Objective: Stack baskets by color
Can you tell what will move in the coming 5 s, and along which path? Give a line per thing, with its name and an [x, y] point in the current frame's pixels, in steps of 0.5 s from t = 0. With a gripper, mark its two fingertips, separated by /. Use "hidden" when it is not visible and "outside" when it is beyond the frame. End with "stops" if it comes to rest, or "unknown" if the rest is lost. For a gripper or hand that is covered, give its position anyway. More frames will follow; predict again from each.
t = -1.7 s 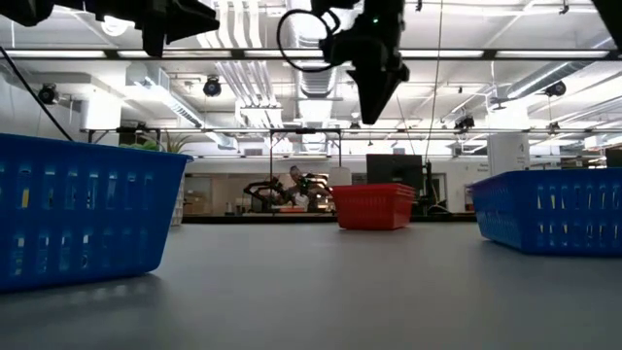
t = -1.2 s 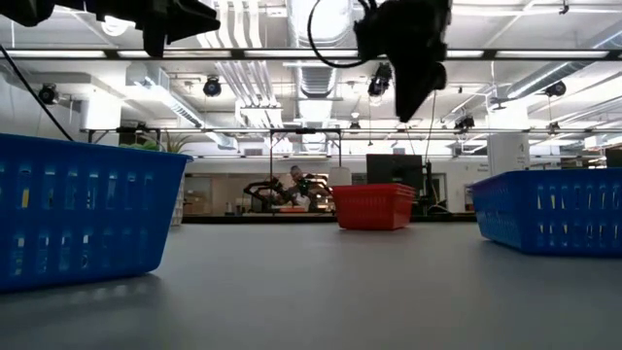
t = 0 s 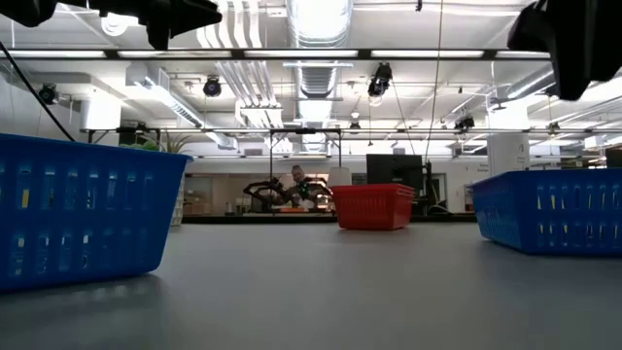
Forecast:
blue plastic basket: [556, 212] [556, 212] [556, 212] [549, 204] [548, 131] [570, 93] [603, 107] [617, 123] [618, 147] [617, 181] [617, 181]
robot's right gripper: [598, 79]/[573, 97] [618, 154]/[584, 160] [585, 186]/[564, 185] [570, 198]/[567, 198] [540, 110]/[540, 110] outside outside outside outside outside outside

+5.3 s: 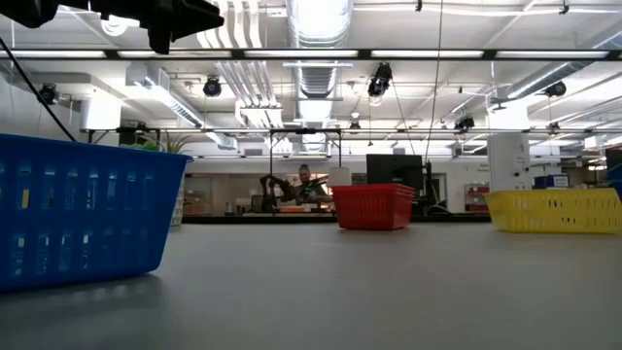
robot's left gripper: [216, 11]/[219, 19] [216, 11]/[220, 19] [218, 7]/[222, 12] [233, 43]/[234, 39] [246, 75]/[248, 73] [255, 74]/[258, 71] [255, 81]/[259, 77] [253, 85]/[256, 82] stops
robot's right gripper: outside outside [519, 29]/[519, 29] [384, 46]/[384, 46] [420, 122]/[420, 122] [411, 95]/[411, 95] [439, 119]/[439, 119] [525, 159]/[525, 160] [535, 183]/[527, 179] [528, 193]/[524, 188] [525, 208]/[521, 203]

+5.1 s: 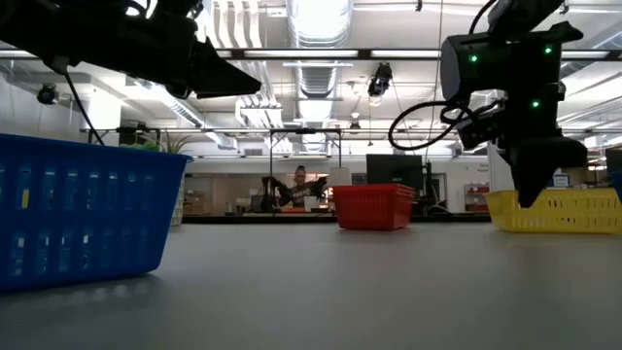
yellow plastic basket: [557, 210] [552, 186] [463, 129] [393, 152] [369, 168] [362, 174] [360, 173] [359, 173] [359, 172] [355, 170] [350, 166]
robot's left gripper: [253, 86]/[256, 84] [254, 83]/[257, 80] [268, 48]/[267, 41] [312, 7]/outside [309, 77]/[304, 62] [307, 81]/[301, 66] [314, 87]/[303, 63] [330, 116]/[321, 96] [341, 123]/[335, 111] [337, 119]/[337, 118] [339, 114]/[339, 114]
robot's right gripper: [524, 208]/[522, 205] [517, 175]/[517, 175] [473, 86]/[473, 86] [426, 111]/[426, 111] [403, 140]/[403, 140] [400, 145]/[400, 145] [398, 144]/[398, 144] [397, 144]/[397, 144] [397, 144]/[397, 144] [392, 140]/[391, 140] [399, 128]/[380, 133]

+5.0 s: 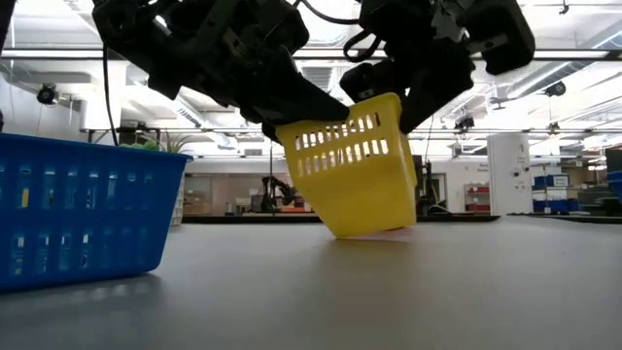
yellow plastic basket: [350, 166] [348, 149] [276, 95] [154, 77] [34, 109] hidden hidden hidden hidden hidden hidden
robot's left gripper: [339, 114]/[339, 114] [339, 102]/[339, 102] [280, 50]/[280, 50] [103, 14]/[103, 14] outside outside outside outside outside outside [97, 47]/[97, 47]
robot's right gripper: [399, 128]/[380, 133] [415, 32]/[398, 43] outside [441, 8]/[430, 16] [438, 12]/[427, 20] [433, 33]/[422, 40] [430, 33]/[419, 41] [430, 33]/[419, 41] [430, 33]/[419, 41] [422, 42]/[413, 50] [435, 3]/[422, 15]

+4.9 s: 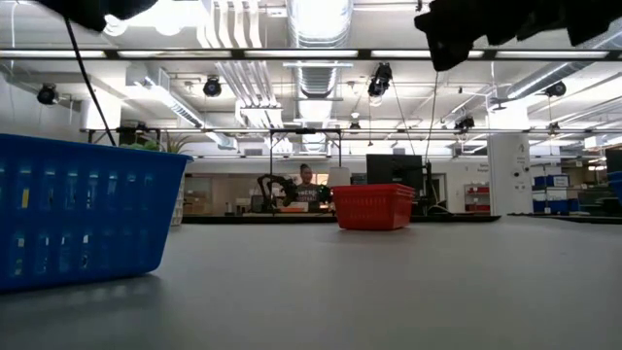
blue plastic basket: [80, 211] [80, 211] [80, 211] [80, 211] [120, 211] [142, 211] [142, 211] [142, 211] [142, 211] [143, 209] [161, 197]
robot's left gripper: [105, 20]/[105, 20] [107, 144]/[107, 144] [231, 102]/[231, 102] [102, 71]/[102, 71] [192, 166]/[192, 166] [242, 43]/[242, 43] [233, 18]/[233, 18] [214, 19]/[214, 19] stops
robot's right gripper: [427, 9]/[416, 20] [446, 8]/[432, 20] [427, 36]/[421, 43] [422, 91]/[418, 95] [418, 100]/[414, 103] [376, 69]/[371, 76] [290, 72]/[286, 83] [174, 95]/[179, 106] [135, 173]/[145, 174] [152, 194]/[154, 194] [160, 184]/[160, 184]

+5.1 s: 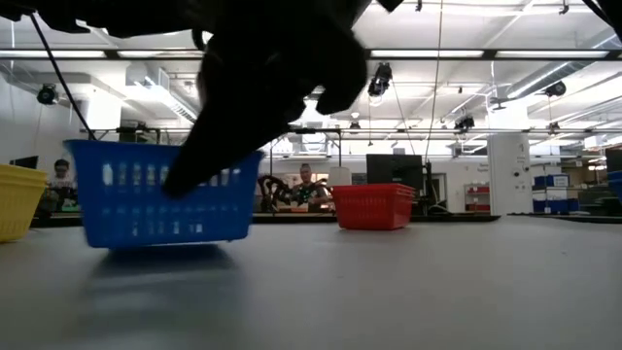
blue plastic basket: [617, 186] [617, 186] [617, 186] [617, 186] [617, 188] [615, 195] [614, 200] stops
blue plastic basket: [165, 193] [283, 134] [434, 78] [569, 70] [613, 117] [614, 159] [614, 193] stops
robot's left gripper: [210, 17]/[210, 17] [208, 14]/[208, 14] [208, 15]/[208, 15] [208, 15]/[208, 15] [209, 18]/[209, 18] [209, 18]/[209, 18] [210, 23]/[210, 23] [165, 8]/[165, 8] [161, 37]/[161, 37] [155, 43]/[155, 43] [154, 52]/[154, 52]
robot's right gripper: [173, 181]/[173, 181] [285, 131]/[285, 131] [446, 44]/[446, 44] outside outside outside outside [532, 61]/[531, 61] [498, 17]/[498, 17] [457, 43]/[457, 43] [476, 68]/[476, 68]

